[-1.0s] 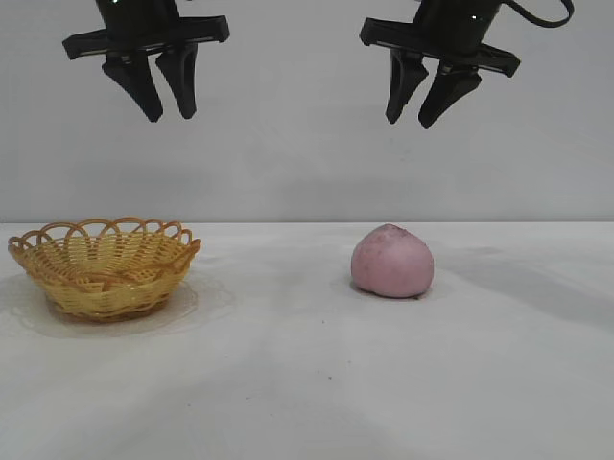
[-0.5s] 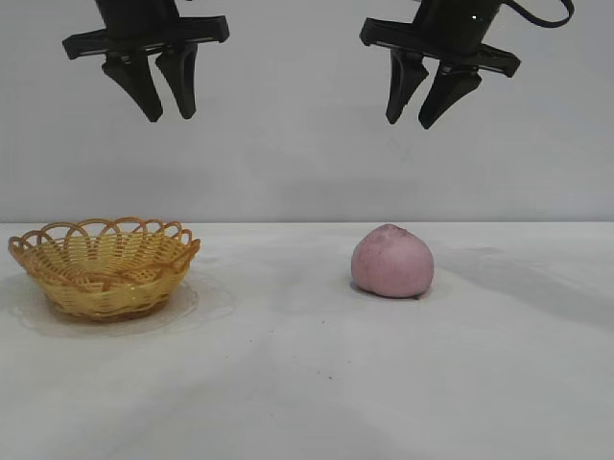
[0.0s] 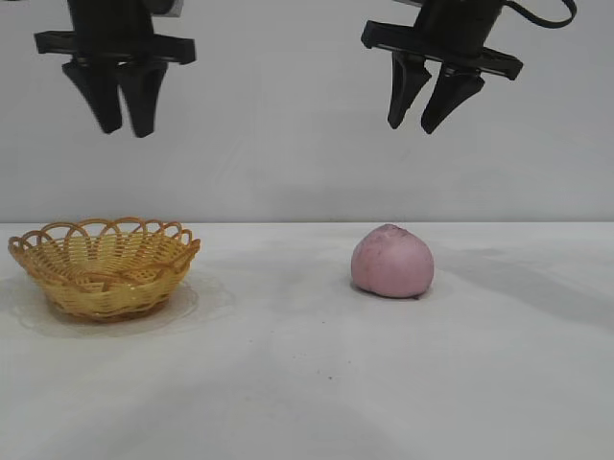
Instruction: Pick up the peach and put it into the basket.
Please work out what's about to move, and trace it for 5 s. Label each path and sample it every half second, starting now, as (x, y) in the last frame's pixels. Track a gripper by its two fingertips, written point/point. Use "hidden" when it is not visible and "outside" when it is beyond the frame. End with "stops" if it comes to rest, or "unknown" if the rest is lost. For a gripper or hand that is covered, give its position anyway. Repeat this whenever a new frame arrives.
yellow wicker basket: (105, 269) (106, 269) (141, 265) (204, 259) (211, 266) (207, 267) stops
left gripper: (110, 132)/(143, 136) (74, 192)/(102, 200) (77, 245)/(95, 250) (107, 246)/(121, 245) (100, 268)/(118, 261) (48, 228)/(57, 224) (0, 192)/(1, 191) outside outside outside outside
right gripper: (393, 127)/(428, 132) (394, 130)/(429, 135) (395, 130)/(429, 135) (397, 132)/(432, 136) (397, 132)/(432, 137) (397, 133)/(432, 139) (397, 134)/(432, 140) (396, 135)/(430, 140) (394, 137)/(429, 143) (396, 162)/(431, 170) (397, 187)/(433, 197)

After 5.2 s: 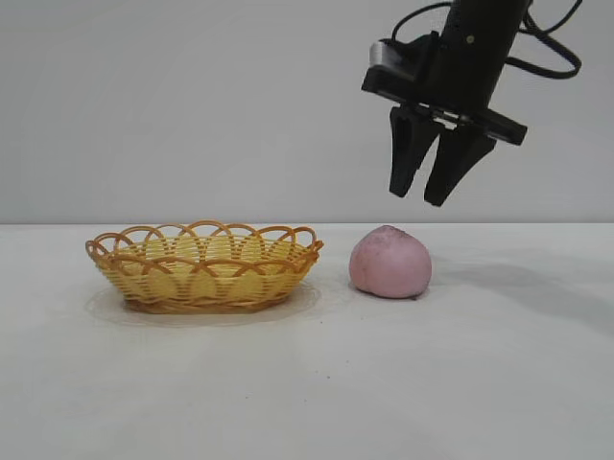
pink peach: (392, 262) (386, 273) (339, 164) (217, 224) (207, 253) stops
right gripper: (397, 195)/(434, 205) (378, 258)/(403, 257) (336, 141)/(351, 138) (219, 206)/(236, 203) (192, 212)/(251, 227) (391, 170)/(443, 178) (529, 126)/(575, 131) (569, 100)/(612, 105) outside outside outside

